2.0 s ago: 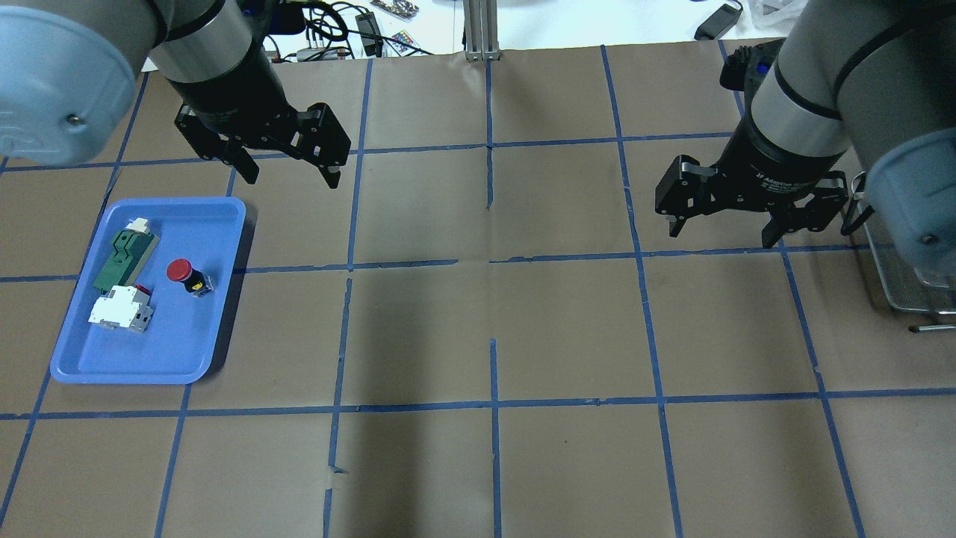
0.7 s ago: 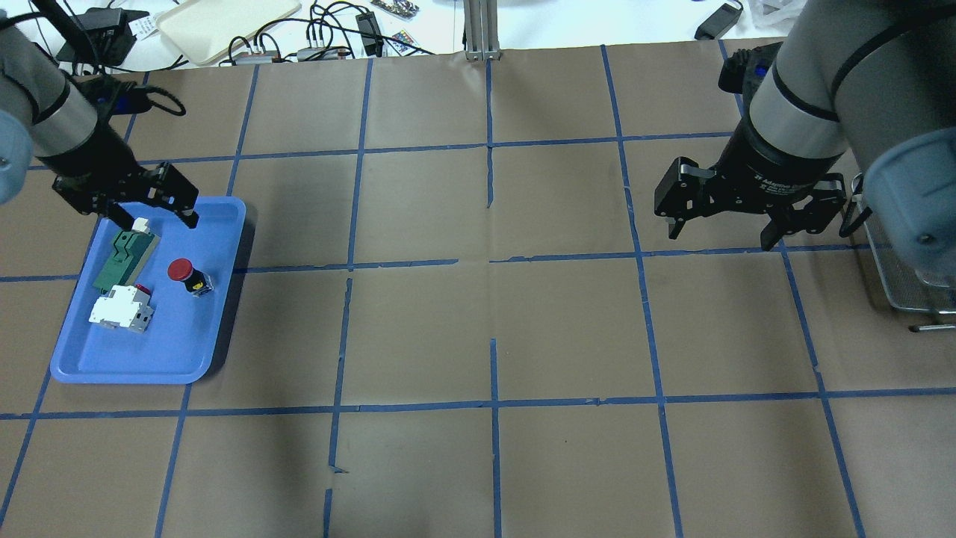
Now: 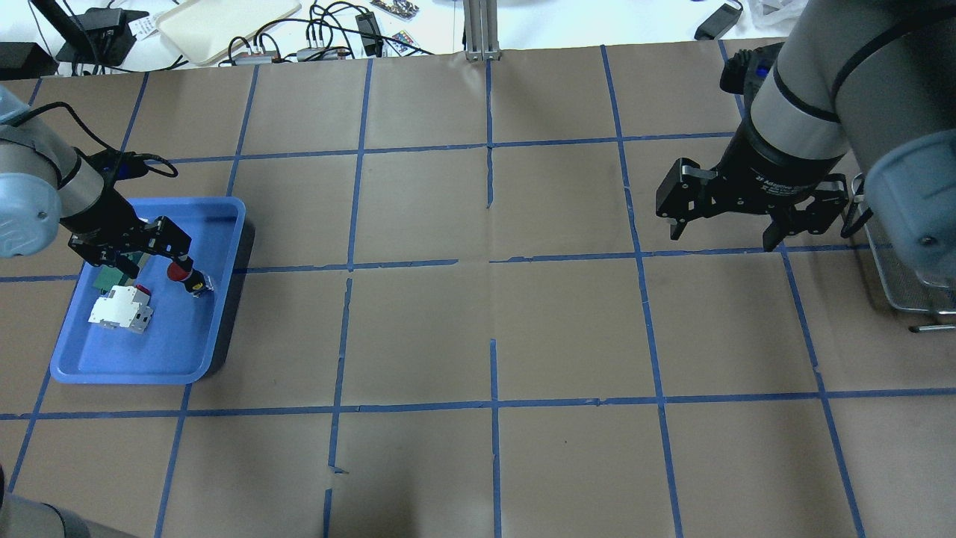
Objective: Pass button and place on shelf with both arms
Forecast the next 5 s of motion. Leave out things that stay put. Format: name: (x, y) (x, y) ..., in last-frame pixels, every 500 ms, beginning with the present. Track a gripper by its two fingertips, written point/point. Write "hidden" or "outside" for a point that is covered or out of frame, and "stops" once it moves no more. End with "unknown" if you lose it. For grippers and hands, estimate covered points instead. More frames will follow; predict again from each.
red push button: (188, 276) (188, 276) (188, 276) (183, 272) (271, 229) (366, 183) (462, 137) (539, 121) (561, 119) (567, 120) (578, 124)
robot's left gripper: (139, 274)/(189, 267) (156, 279)/(203, 270) (168, 275)/(207, 269) (171, 267)/(192, 267) (196, 235)/(214, 234) (303, 184)/(315, 171) (442, 141)/(451, 111) (528, 131)/(536, 95) (541, 131)/(549, 94) (544, 129)/(552, 92) (560, 136)/(570, 100)
robot's right gripper: (679, 235)/(765, 244) (679, 235)/(765, 244) (680, 235)/(766, 244) (679, 234)/(766, 242) (679, 231)/(765, 240) (680, 229)/(766, 238) (698, 203)/(775, 229) (675, 170)/(734, 222) (679, 155)/(730, 216) (680, 137)/(732, 187) (679, 134)/(732, 151)

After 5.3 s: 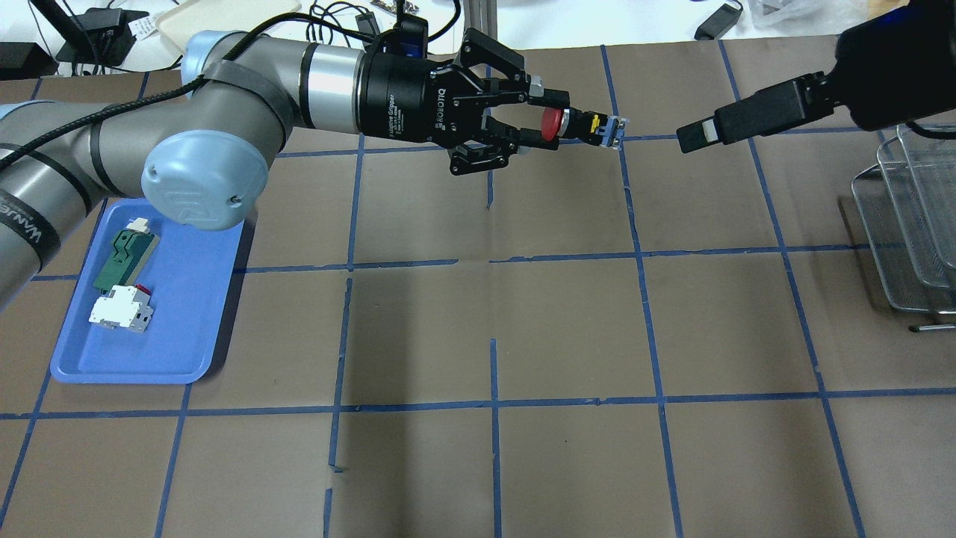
red push button: (584, 127) (584, 127) (584, 127) (587, 127) (591, 129) (596, 131) (596, 131) (596, 129) (597, 123) (600, 116) (650, 106)
robot's left gripper: (562, 136)/(572, 101) (563, 136)/(572, 101) (563, 137)/(572, 101) (566, 137)/(576, 102) (572, 139)/(582, 104) (575, 141)/(586, 106) (576, 140)/(587, 104) (576, 139)/(587, 103) (565, 146)/(584, 79) (532, 146)/(561, 68) (452, 153)/(492, 94)
robot's right gripper: (677, 144)/(724, 129) (672, 181)/(704, 128) (662, 186)/(684, 119) (633, 177)/(650, 105) (612, 173)/(627, 100) (602, 180)/(617, 108) (599, 185)/(614, 117) (594, 171)/(602, 135) (596, 163)/(602, 137) (602, 160)/(607, 134) (647, 145)/(654, 120)

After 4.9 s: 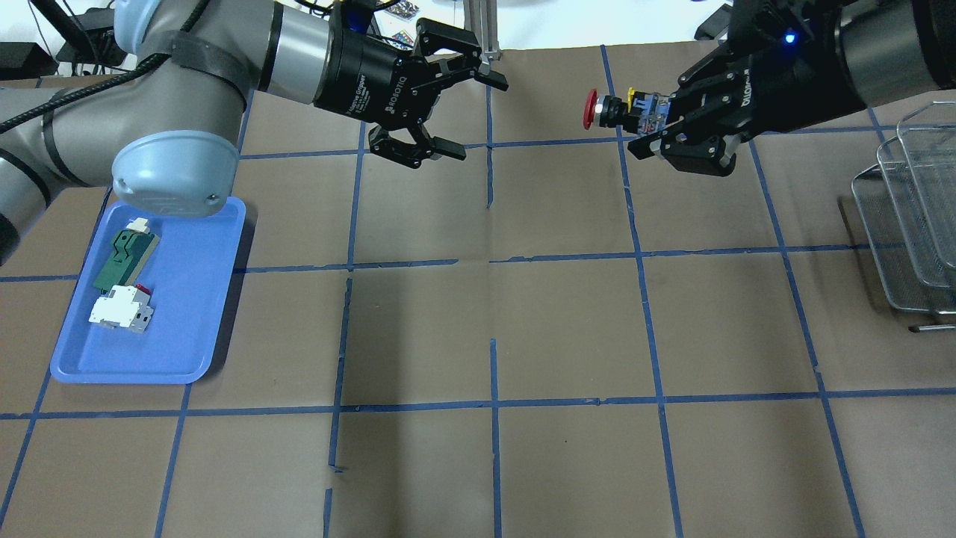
red push button: (627, 111) (726, 92) (825, 76) (918, 97) hidden hidden hidden hidden hidden hidden hidden
robot's left gripper: (470, 149)/(508, 85) (381, 175)/(435, 133) (274, 180)/(348, 162) (231, 185)/(312, 181) (230, 183)/(311, 182) (221, 169)/(302, 168) (221, 168)/(302, 166) (221, 164)/(301, 162) (221, 163)/(302, 160) (220, 158)/(299, 155) (217, 153)/(296, 151)
robot's right gripper: (629, 152)/(635, 127) (723, 118)/(733, 95) (826, 110)/(840, 89) (931, 126)/(949, 107) outside outside outside outside outside (920, 169)/outside (746, 189)/(829, 183)

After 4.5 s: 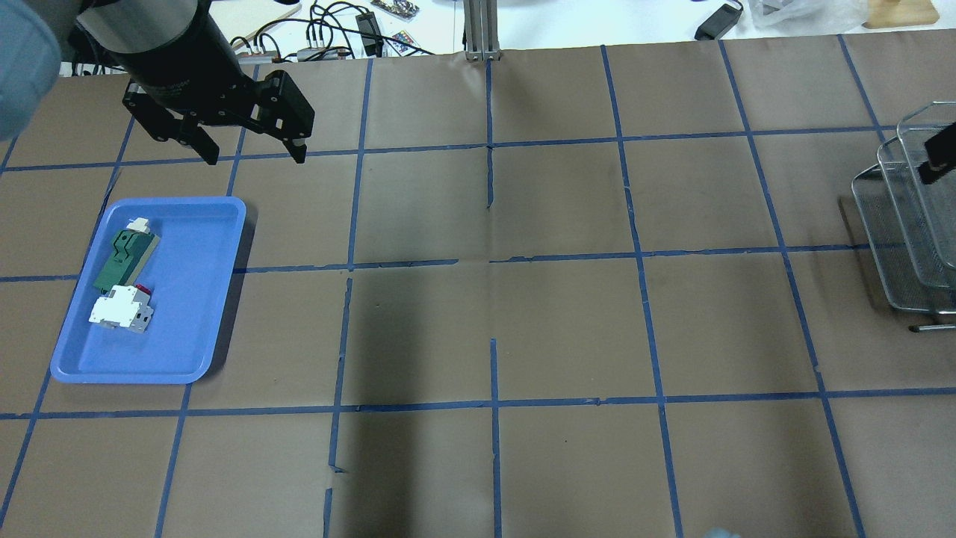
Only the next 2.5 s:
robot's right gripper: (934, 169)/outside (755, 186)/(839, 180) (678, 236)/(761, 229) (679, 255)/(764, 247) (697, 248)/(785, 240) (680, 250)/(765, 245)

